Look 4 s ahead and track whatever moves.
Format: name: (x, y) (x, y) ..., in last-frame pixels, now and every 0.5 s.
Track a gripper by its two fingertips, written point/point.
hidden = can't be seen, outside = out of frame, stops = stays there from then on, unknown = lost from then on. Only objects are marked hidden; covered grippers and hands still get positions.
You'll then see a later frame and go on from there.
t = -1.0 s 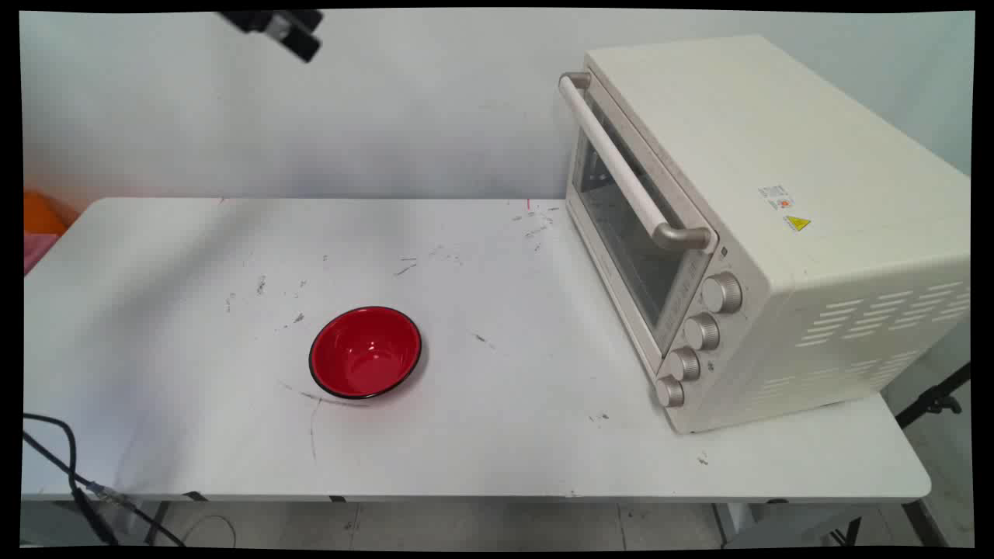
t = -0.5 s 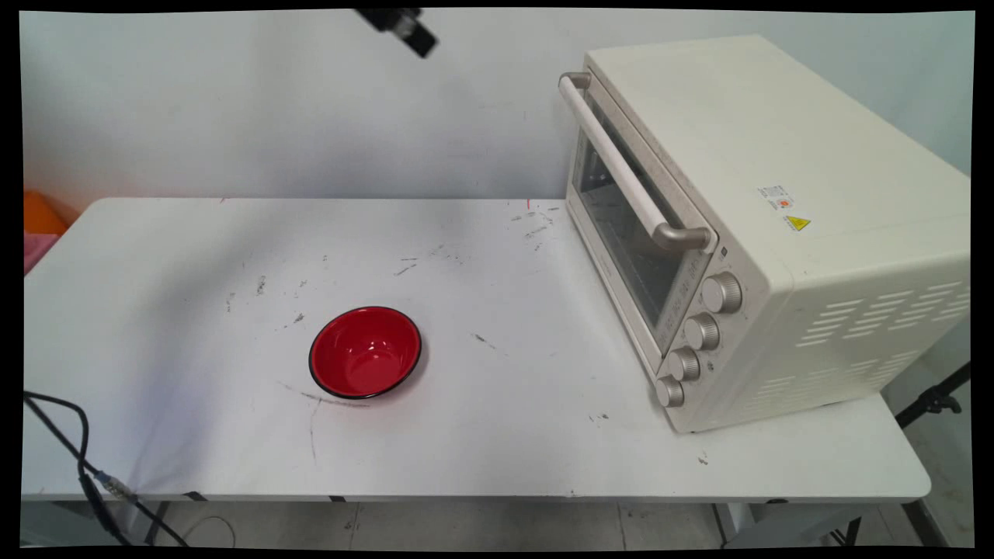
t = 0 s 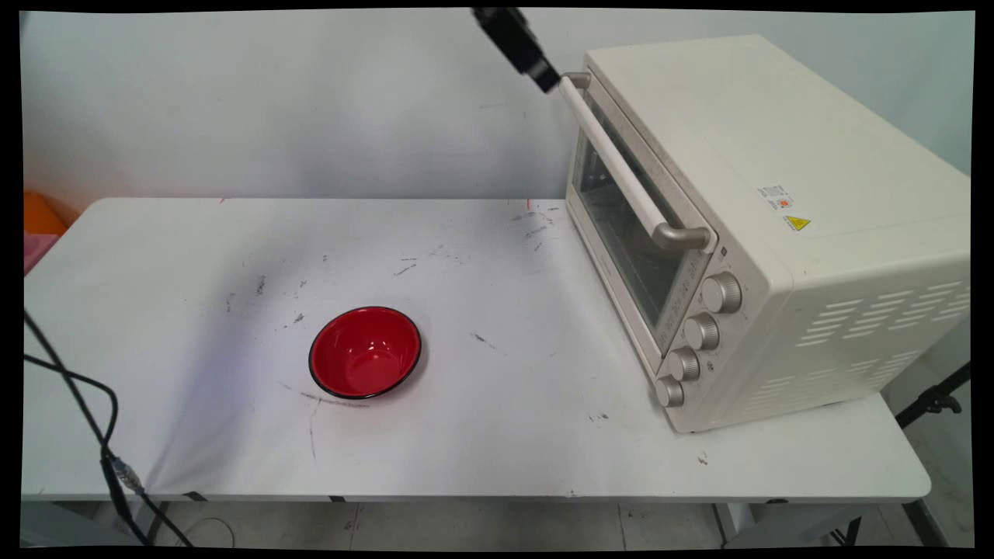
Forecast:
oven door with glass window and handle: (631, 214) (631, 214) (631, 214) (628, 215) (625, 216) (619, 217) (606, 222) (584, 232) (570, 241)
black robot gripper: (553, 87)/(547, 78) (593, 113)/(586, 102) (632, 138)/(626, 127) (628, 150)/(621, 140) (623, 163)/(617, 152) (609, 168)/(602, 158) (582, 177)/(576, 166) (544, 202)/(538, 191) (520, 216)/(516, 205)

